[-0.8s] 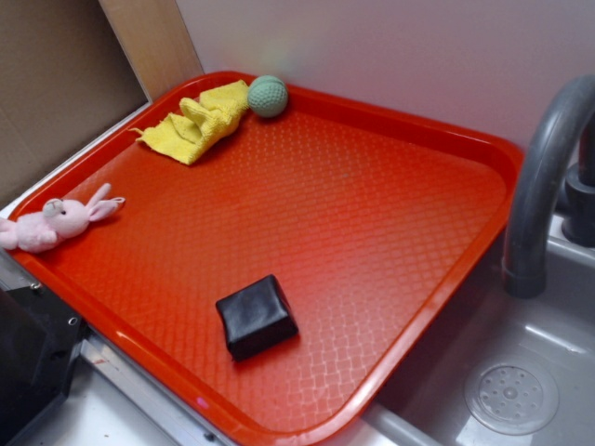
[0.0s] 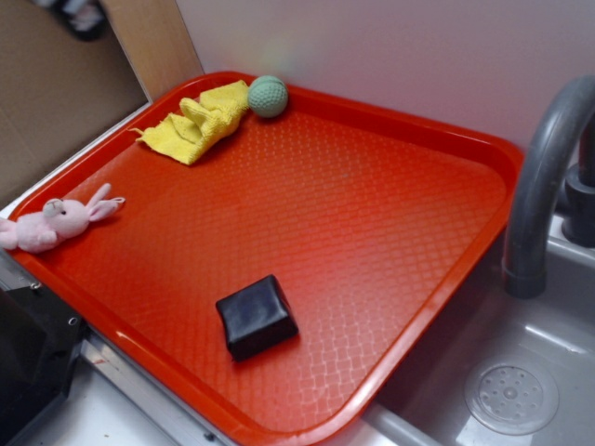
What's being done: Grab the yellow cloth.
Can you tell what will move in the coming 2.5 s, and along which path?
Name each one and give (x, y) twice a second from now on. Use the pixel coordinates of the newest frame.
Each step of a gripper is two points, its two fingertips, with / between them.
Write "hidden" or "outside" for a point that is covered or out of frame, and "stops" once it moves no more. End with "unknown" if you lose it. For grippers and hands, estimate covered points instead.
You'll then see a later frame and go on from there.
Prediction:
black robot gripper: (93, 35)/(28, 0) (144, 88)/(78, 46) (179, 121)/(114, 76) (197, 131)/(134, 90) (226, 152)/(179, 115) (213, 137)/(191, 120)

